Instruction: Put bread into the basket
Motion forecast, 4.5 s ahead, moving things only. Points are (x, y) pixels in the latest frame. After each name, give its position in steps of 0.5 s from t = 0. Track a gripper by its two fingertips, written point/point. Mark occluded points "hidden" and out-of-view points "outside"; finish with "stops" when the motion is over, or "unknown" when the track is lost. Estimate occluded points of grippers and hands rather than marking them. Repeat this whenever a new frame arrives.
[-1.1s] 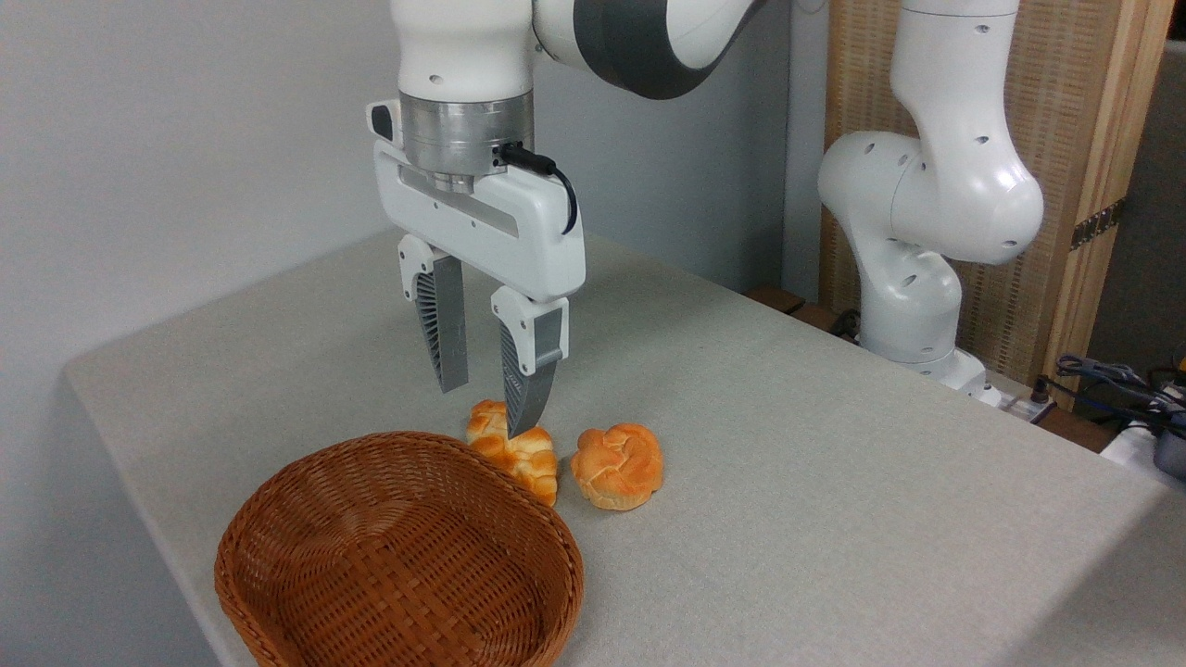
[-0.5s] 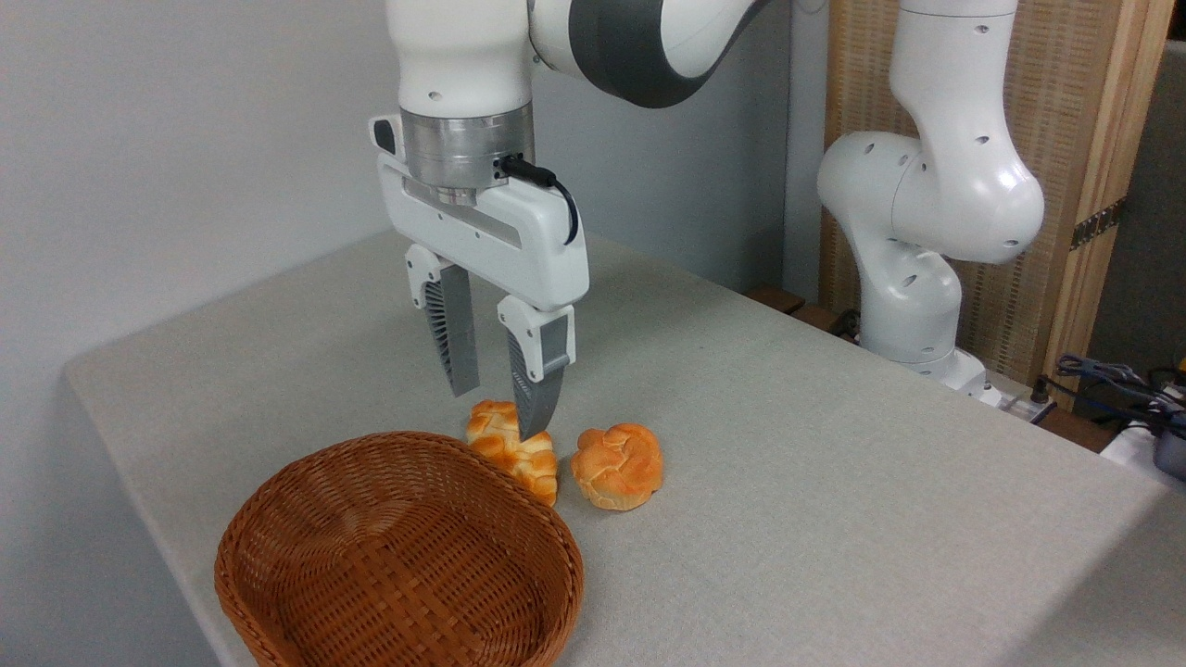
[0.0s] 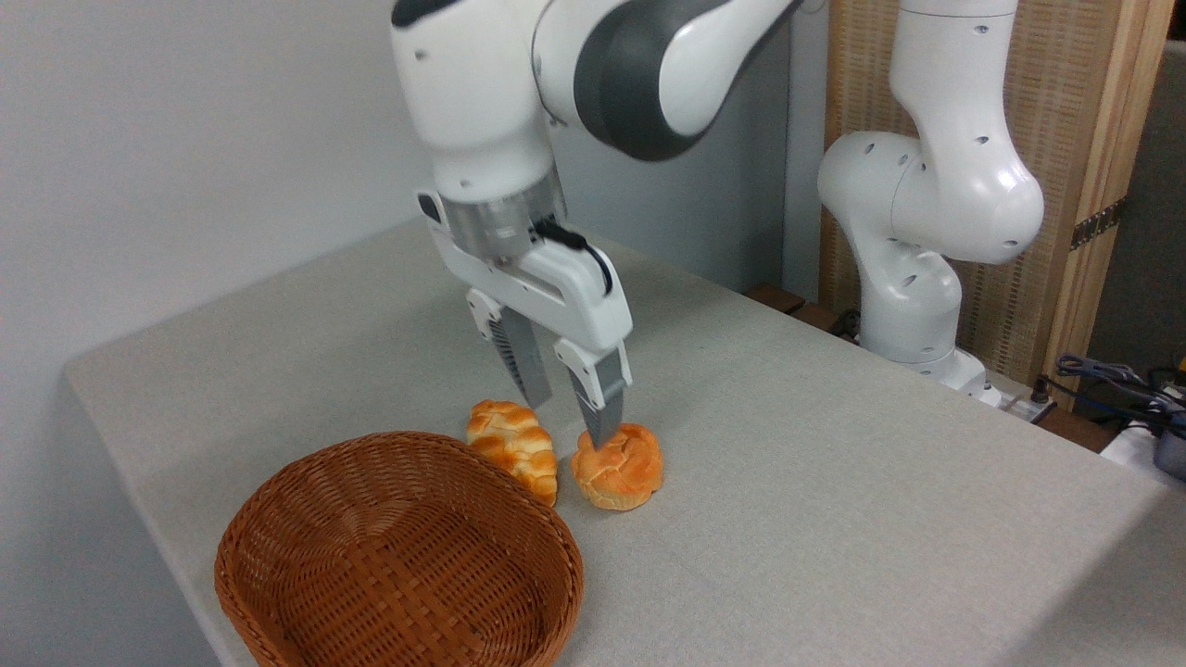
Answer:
round bread roll: (617, 467) (618, 468) (618, 467) (617, 465) (617, 467) (617, 469) (599, 453) (562, 456) (500, 489) (437, 522)
robot gripper: (539, 402)/(604, 443) (568, 423)/(627, 465) (577, 430)/(632, 473) (571, 426)/(626, 471) (576, 437)/(632, 482) (582, 445)/(634, 489) (567, 431)/(609, 467) (534, 427)/(574, 463) (476, 439)/(521, 484) (418, 452)/(468, 505)

